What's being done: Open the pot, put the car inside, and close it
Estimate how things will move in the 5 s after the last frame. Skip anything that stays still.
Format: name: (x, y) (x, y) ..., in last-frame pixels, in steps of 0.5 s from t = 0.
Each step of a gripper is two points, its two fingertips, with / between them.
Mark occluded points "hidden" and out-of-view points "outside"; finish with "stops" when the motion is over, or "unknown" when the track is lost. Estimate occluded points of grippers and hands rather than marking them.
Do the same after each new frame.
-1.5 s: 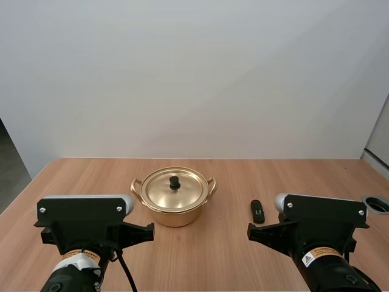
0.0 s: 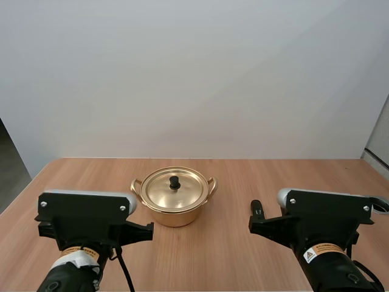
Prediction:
gold pot lid with black knob: (174, 189) (174, 189) (174, 189) (174, 189) (174, 189) (174, 189) (175, 150) (176, 111) (177, 72) (176, 50) (176, 46)
robot's left gripper: (114, 203)/(114, 203) (112, 159)/(112, 159) (145, 153)/(145, 153) (168, 160)/(172, 161) (164, 166)/(183, 176) (164, 177)/(182, 186) (169, 180)/(178, 184) (176, 151)/(184, 156) (170, 62)/(181, 68) (167, 36)/(180, 43) (167, 36)/(180, 43)
robot's right gripper: (286, 207)/(286, 207) (300, 148)/(300, 148) (291, 152)/(291, 152) (274, 164)/(294, 161) (270, 164)/(297, 159) (269, 164)/(296, 160) (269, 164)/(296, 160) (267, 175)/(290, 172) (249, 193)/(269, 192) (245, 206)/(265, 206) (249, 208)/(261, 208)

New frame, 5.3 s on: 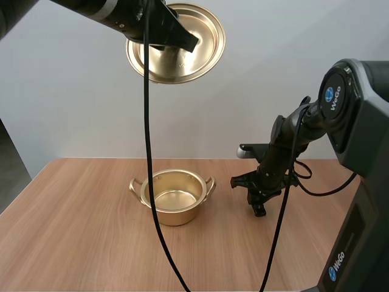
gold pot lid with black knob: (176, 43) (165, 0) hidden hidden (161, 0) (168, 0) (173, 52) (171, 130) (168, 167) (171, 179) (171, 183)
black toy car: (258, 205) (244, 150) (214, 172) (185, 194) (178, 201) stops
robot's left gripper: (167, 31)/(180, 38) outside outside outside outside outside (166, 43)/(179, 48) (167, 127)/(176, 131) (166, 159)/(175, 163) (168, 170)/(177, 174) (169, 175)/(178, 178)
robot's right gripper: (249, 201)/(262, 200) (233, 146)/(245, 144) (173, 172)/(184, 167) (170, 200)/(179, 194) (167, 200)/(182, 192) (209, 146)/(209, 146) (271, 114)/(271, 114) (271, 107)/(271, 107) stops

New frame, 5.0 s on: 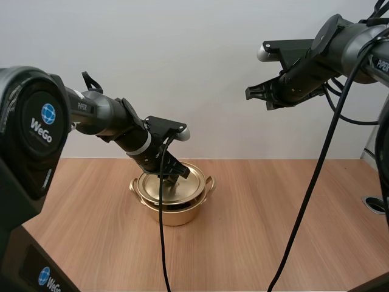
robot's left gripper: (169, 175)/(178, 178) (170, 177)/(178, 180) (171, 180)/(182, 184) (171, 156)/(183, 160) (170, 83)/(170, 83) (165, 47)/(165, 47) (155, 39)/(155, 39) (144, 86)/(144, 86) (121, 133)/(122, 133) (106, 162)/(106, 162) (125, 200)/(125, 200)
robot's right gripper: (270, 106)/(270, 106) (270, 105)/(270, 105) (269, 105)/(269, 105) (269, 104)/(269, 104) (253, 96)/(253, 96) (234, 43)/(234, 43) (265, 52)/(265, 52) (274, 86)/(274, 86) (275, 135)/(275, 135) (280, 172)/(280, 172) (268, 212)/(268, 212)

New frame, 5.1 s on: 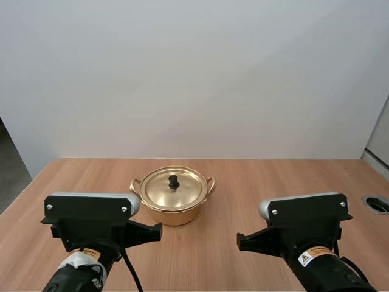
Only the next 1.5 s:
robot's left gripper: (125, 202)/(126, 202) (111, 208)/(111, 208) stops

